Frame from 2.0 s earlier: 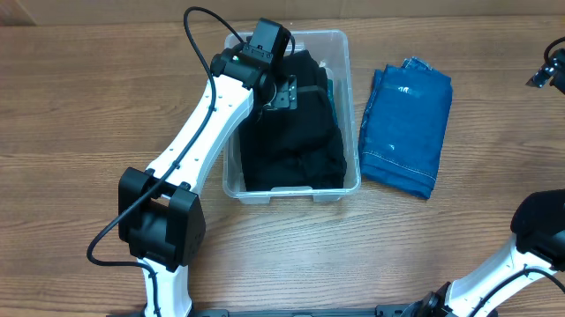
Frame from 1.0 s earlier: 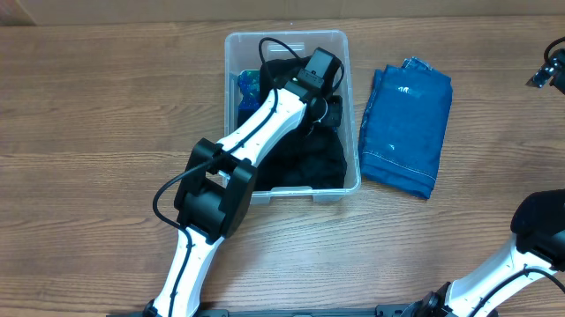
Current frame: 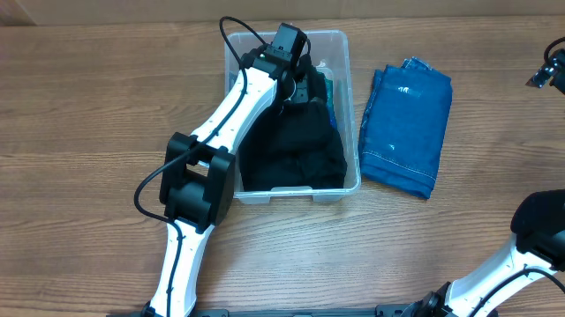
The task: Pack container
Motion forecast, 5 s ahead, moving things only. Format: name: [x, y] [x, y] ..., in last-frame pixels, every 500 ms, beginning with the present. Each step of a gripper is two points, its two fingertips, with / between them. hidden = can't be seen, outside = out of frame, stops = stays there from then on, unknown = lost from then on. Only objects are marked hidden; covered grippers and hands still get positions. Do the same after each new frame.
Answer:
robot's left gripper: [293, 99]/[297, 98] [293, 94]/[304, 93] [291, 131]/[299, 131] [212, 72]/[256, 62] [142, 87]/[185, 67] stops
robot's right gripper: [530, 86]/outside [530, 86]/outside [530, 86]/outside [532, 83]/outside [533, 81]/outside [513, 80]/[549, 109] [461, 97]/[492, 114] [426, 123]/[456, 130] [416, 126]/[443, 133] [414, 126]/[432, 132] [417, 130]/[423, 133]

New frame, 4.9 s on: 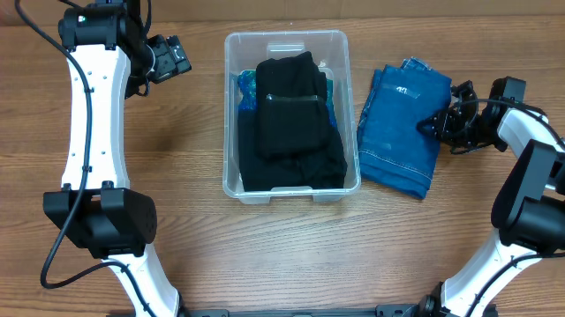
folded blue jeans: [403, 127] [416, 124] [442, 109] [426, 66] [322, 81] [299, 91] [276, 101] [276, 108] [281, 114] stops
robot's right gripper: [418, 129]/[424, 132] [421, 120]/[424, 124] [463, 89]/[467, 93] [441, 52]/[447, 53] [336, 66]/[342, 65] [299, 78]/[304, 78] [284, 86]/[290, 86] [283, 92]/[289, 93] [297, 105]/[303, 105] [311, 87]/[338, 81] [307, 66]/[308, 66]

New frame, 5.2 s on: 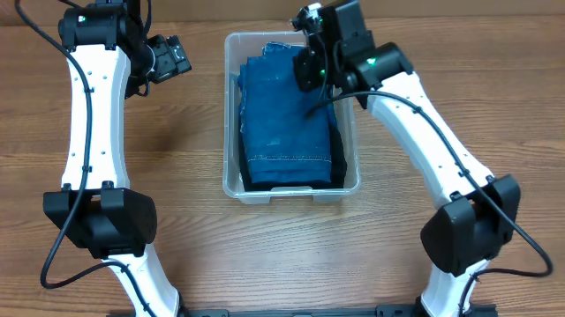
robot's right gripper: [301, 66]/[301, 66] [303, 85]/[303, 85] [314, 98]/[314, 98] [311, 107]/[311, 107] [300, 49]/[300, 49] [290, 86]/[290, 86] [298, 89]/[300, 88] [305, 101]/[349, 88] [345, 132]/[397, 111] [335, 83]/[390, 60] [395, 169]/[452, 135]

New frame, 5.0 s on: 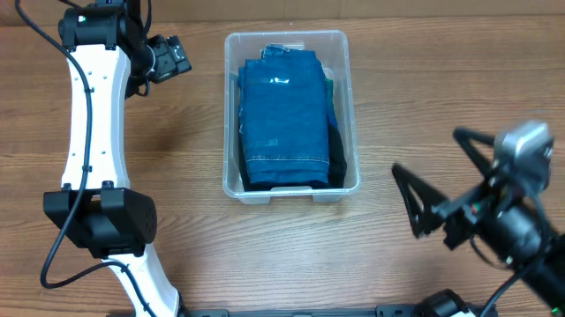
robot's left gripper: [141, 87]/[184, 68] [141, 87]/[184, 68] [141, 87]/[184, 68] [141, 87]/[184, 68] [141, 87]/[184, 68] [141, 87]/[184, 68] [143, 87]/[186, 67] [154, 82]/[219, 76] [72, 199]/[144, 198] [120, 176]/[165, 156] [146, 173]/[179, 160]
robot's right gripper: [395, 169]/[452, 135] [390, 174]/[440, 159] [393, 177]/[441, 166] [392, 179]/[439, 169] [387, 184]/[434, 174] stops

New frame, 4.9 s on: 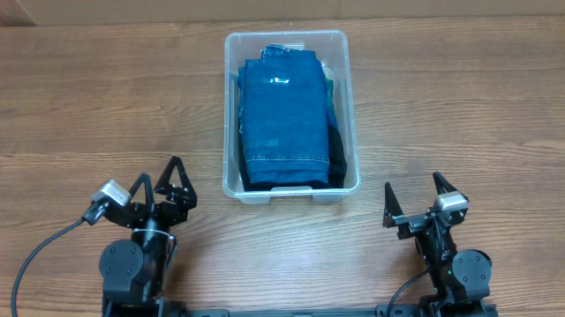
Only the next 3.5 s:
robot's left gripper: [147, 174]/[176, 158] [141, 180]/[186, 174] [141, 188]/[188, 184] stops

